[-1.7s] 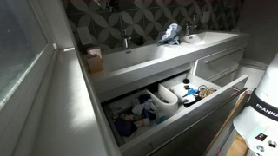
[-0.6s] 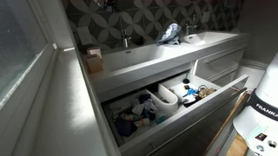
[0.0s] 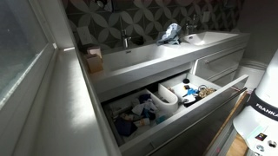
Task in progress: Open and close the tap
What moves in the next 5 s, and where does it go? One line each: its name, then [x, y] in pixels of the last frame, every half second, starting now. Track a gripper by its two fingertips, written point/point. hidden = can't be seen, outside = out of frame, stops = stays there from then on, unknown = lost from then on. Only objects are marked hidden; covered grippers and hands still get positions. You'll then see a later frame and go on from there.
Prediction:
gripper: outside [131, 3]/[125, 2] [126, 11]/[125, 11] [126, 12]/[125, 12] [125, 13]/[125, 13] [120, 17]/[120, 17] [119, 23]/[119, 23] [118, 25]/[118, 25] [120, 29]/[120, 29] [122, 30]/[122, 30] [122, 30]/[122, 30]

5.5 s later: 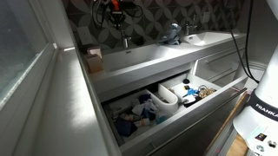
gripper: [117, 29]/[117, 29] [118, 32]/[117, 32] [120, 32]/[120, 32] [124, 32]/[124, 32] [128, 31]/[128, 31] [131, 32]/[131, 32] [134, 30]/[134, 30] [137, 31]/[137, 31] [136, 31]/[136, 31] stops

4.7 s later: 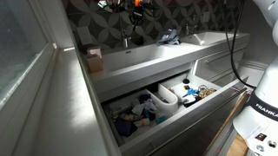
gripper: [134, 31]/[134, 31] [135, 32]/[135, 32] [134, 30]/[134, 30] [132, 27]/[132, 27] [137, 28]/[137, 28] [140, 19]/[140, 19] [134, 12]/[134, 12] [134, 14]/[134, 14] [134, 15]/[134, 15] [133, 16]/[132, 16] [129, 17]/[129, 17]

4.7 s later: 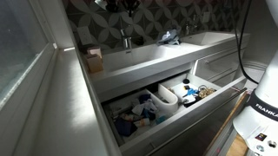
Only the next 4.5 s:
gripper: [130, 17]/[130, 17] [129, 18]/[129, 18] [128, 21]/[128, 21] [127, 23]/[127, 23] [128, 26]/[128, 25] [130, 28]/[130, 28] [128, 23]/[128, 23] [133, 12]/[130, 12] [139, 6]/[131, 8] [149, 3]/[139, 7]

